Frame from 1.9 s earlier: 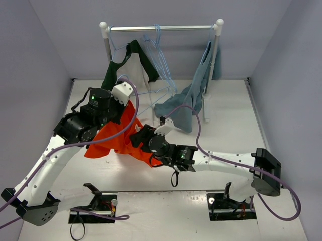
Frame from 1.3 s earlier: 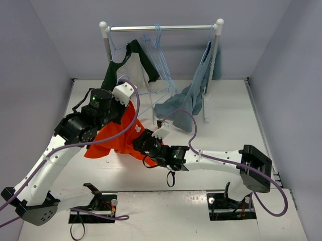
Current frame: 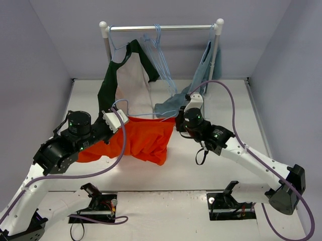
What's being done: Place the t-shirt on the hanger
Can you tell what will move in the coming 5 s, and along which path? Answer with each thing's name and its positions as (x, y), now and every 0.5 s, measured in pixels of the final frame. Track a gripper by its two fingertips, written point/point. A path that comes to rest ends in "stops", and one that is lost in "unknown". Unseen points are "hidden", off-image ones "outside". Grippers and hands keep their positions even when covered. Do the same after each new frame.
orange t-shirt: (130, 141) (133, 138) (136, 134) (138, 136) (138, 139) (145, 143) (145, 143) (144, 144) (144, 144) (145, 142) (147, 142)
light blue wire hanger: (133, 120) (134, 121) (142, 114) (144, 115) (145, 120) (147, 126) (149, 128) (149, 130) (147, 129) stops
left gripper: (123, 119)/(126, 123) (124, 120)/(127, 123) (133, 112)/(136, 115) (135, 114)/(137, 117) (134, 120)/(137, 123) (136, 128)/(138, 131) (137, 130)/(139, 133) (138, 131)/(140, 134) (138, 129)/(140, 132) (138, 125)/(141, 128) (141, 125)/(144, 128)
right gripper: (175, 119)/(177, 117) (179, 111)/(181, 109) (169, 103)/(172, 101) (157, 105)/(159, 103) (149, 109)/(151, 107) (165, 111)/(174, 112) (188, 122)/(194, 112) (183, 128)/(187, 117) (180, 130)/(183, 121) (178, 130)/(181, 125) (177, 130)/(179, 126)

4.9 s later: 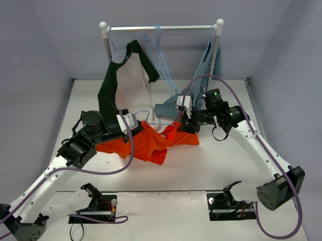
orange t-shirt: (146, 142) (149, 142) (153, 141) (152, 141) (158, 138) (162, 131) (162, 97) (173, 93) (175, 113) (167, 105) (162, 102)
light blue wire hanger: (144, 127) (148, 128) (151, 127) (150, 127) (150, 117) (152, 102) (156, 49) (168, 44) (170, 73) (159, 61) (154, 51)
left gripper: (141, 125)/(143, 128) (144, 125)/(146, 128) (147, 125)/(149, 129) (145, 125)/(148, 129) (132, 123)/(135, 127) (95, 100)/(114, 117) (55, 85)/(83, 93) (58, 87)/(86, 94) (71, 98)/(97, 103) (63, 104)/(90, 109) (58, 109)/(85, 114)
right gripper: (178, 130)/(180, 126) (175, 129)/(177, 126) (172, 129)/(174, 126) (171, 129)/(173, 125) (172, 121)/(175, 118) (176, 106)/(178, 103) (189, 66)/(193, 62) (198, 68)/(202, 64) (187, 90)/(191, 88) (170, 79)/(173, 78) (155, 67)/(159, 67)

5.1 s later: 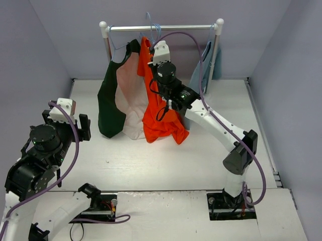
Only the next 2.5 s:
light blue wire hanger: (153, 49) (152, 57) stops
left gripper: (56, 109)/(85, 114) (56, 112)/(84, 117) (52, 115)/(83, 119) (50, 117)/(82, 120) (50, 120)/(85, 122) (50, 124)/(87, 125)
right gripper: (152, 65)/(156, 64) (150, 69)/(153, 69) (146, 70)/(173, 62) (194, 88)/(226, 84) (237, 113)/(264, 117) (228, 117)/(255, 118)

